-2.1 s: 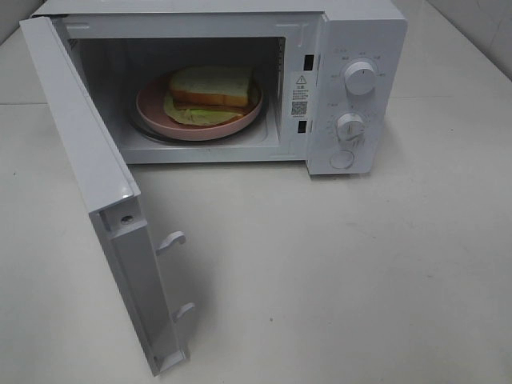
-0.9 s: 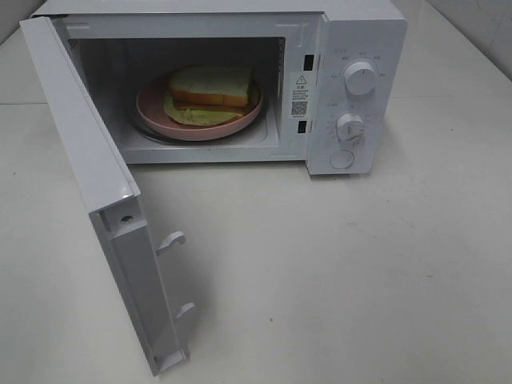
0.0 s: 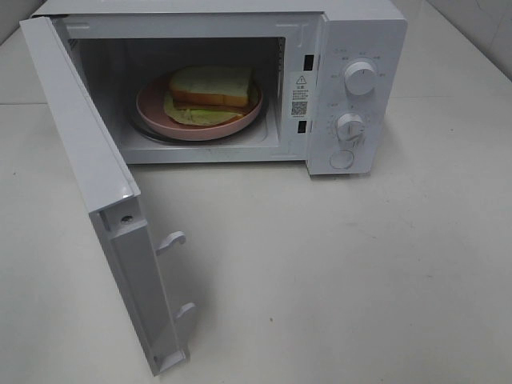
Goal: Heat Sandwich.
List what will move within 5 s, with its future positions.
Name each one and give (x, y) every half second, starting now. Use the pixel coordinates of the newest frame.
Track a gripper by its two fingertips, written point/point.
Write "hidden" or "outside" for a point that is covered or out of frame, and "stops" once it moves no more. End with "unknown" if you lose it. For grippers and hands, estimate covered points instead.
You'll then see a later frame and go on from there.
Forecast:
white microwave door: (104, 189) (104, 189) (104, 189) (104, 189) (104, 189) (104, 189) (104, 189) (104, 189) (121, 177) (165, 146) (183, 119)
left gripper: outside outside outside outside outside outside outside outside (58, 127)/(59, 135) (104, 117)/(106, 125) (160, 101)/(161, 108)

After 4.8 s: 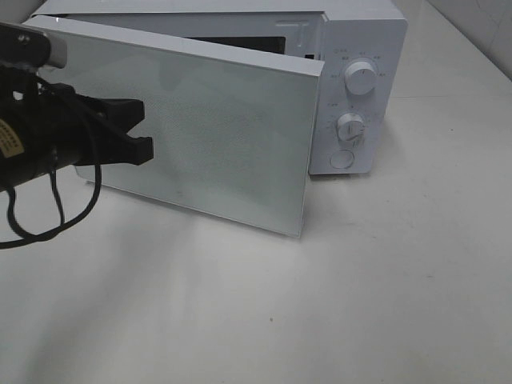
white microwave door: (183, 124) (184, 112) (184, 102) (184, 101) stops
left gripper: (142, 106)/(143, 114) (187, 92)/(188, 99) (228, 80)/(230, 87) (256, 78)/(257, 84) (275, 77)/(277, 84) (280, 79)/(282, 85) (274, 87)/(276, 94) (258, 110)/(260, 117) (242, 191)/(239, 204) (121, 178)/(117, 190) outside

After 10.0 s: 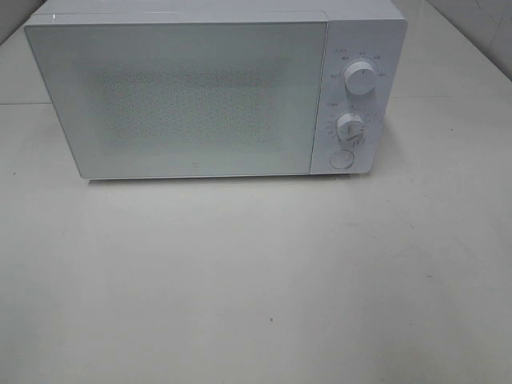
right gripper: outside outside (488, 59)/(510, 64) (470, 77)/(506, 82) (429, 98)/(482, 103) (398, 117)/(456, 122) (356, 142)/(416, 146) (350, 139)/(408, 142) (343, 135)/(400, 138) (335, 130)/(389, 132) (327, 126)/(378, 127)

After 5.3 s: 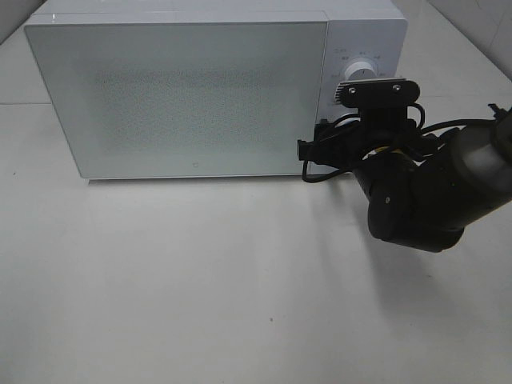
right gripper: (323, 126)/(374, 127) (324, 127)/(374, 128) (327, 124)/(374, 126) (335, 124)/(368, 126) (342, 126)/(359, 127) (343, 123)/(358, 130) (346, 121)/(356, 133) (349, 119)/(353, 135) (352, 118)/(350, 136) (353, 117)/(351, 138) (362, 106)/(354, 150)

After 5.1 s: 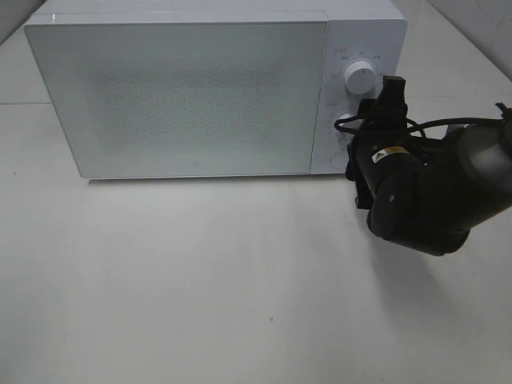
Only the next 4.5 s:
right gripper: (364, 104)/(354, 153) (367, 96)/(356, 163) (374, 100)/(367, 167) (351, 126)/(372, 178) (320, 163)/(334, 197) (314, 189)/(310, 211) (361, 194)/(363, 214) (445, 199)/(452, 222) outside outside

